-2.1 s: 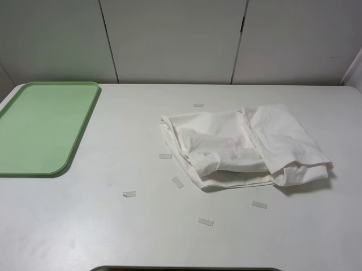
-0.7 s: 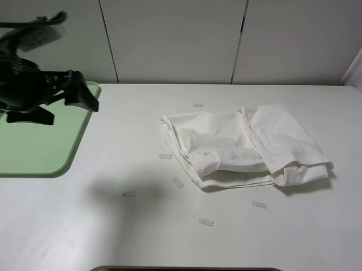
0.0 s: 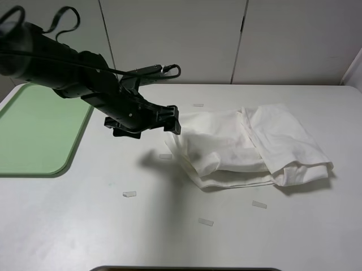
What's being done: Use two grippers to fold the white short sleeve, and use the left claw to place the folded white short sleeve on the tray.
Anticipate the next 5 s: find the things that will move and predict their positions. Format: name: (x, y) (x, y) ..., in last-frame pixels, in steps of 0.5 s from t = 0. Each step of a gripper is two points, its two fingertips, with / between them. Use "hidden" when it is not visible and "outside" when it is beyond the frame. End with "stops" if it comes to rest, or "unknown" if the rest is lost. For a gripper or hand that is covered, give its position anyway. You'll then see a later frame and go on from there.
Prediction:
white short-sleeve shirt: (244, 147) (244, 147) (246, 147) (235, 145) (208, 143) (151, 140) (130, 145) (141, 145) (152, 149) (157, 159) (161, 159)
black gripper: (140, 138)/(179, 134) (162, 150)/(199, 148) (189, 146)/(198, 145) (177, 133)/(184, 133) (153, 117)/(158, 118) (106, 102)/(110, 103) (93, 104)/(97, 104) (125, 105)/(129, 105) (147, 111)/(151, 111) (152, 131)/(159, 132) (154, 123)/(184, 128)

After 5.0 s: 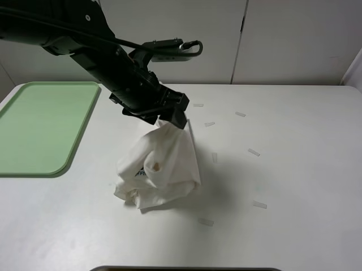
white short-sleeve shirt: (160, 159) (168, 159) (168, 159) (168, 159) (170, 159) (171, 159) (171, 159) (173, 160) (174, 162) stops
black gripper: (153, 124)/(183, 129) (156, 113)/(198, 122) (153, 126)/(195, 138) (172, 155)/(209, 165) (201, 173)/(233, 185) (223, 162)/(261, 176) (183, 173)/(228, 194) (172, 161)/(217, 178) (160, 149)/(205, 163) (147, 142)/(191, 153) (127, 152)/(169, 164)

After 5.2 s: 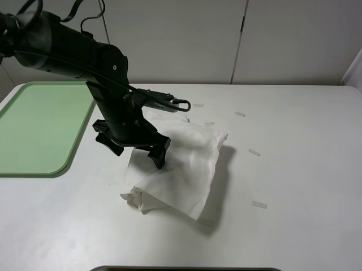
white short-sleeve shirt: (175, 163) (174, 159) (171, 154) (138, 142) (86, 126) (37, 122) (28, 116) (25, 122) stops
black gripper: (119, 156)/(159, 169) (132, 166)/(166, 173) (152, 164)/(158, 165) (120, 149)/(124, 150) (68, 130)/(73, 132) (17, 126)/(22, 127) (7, 120)/(14, 121) (1, 112)/(27, 117) outside outside outside

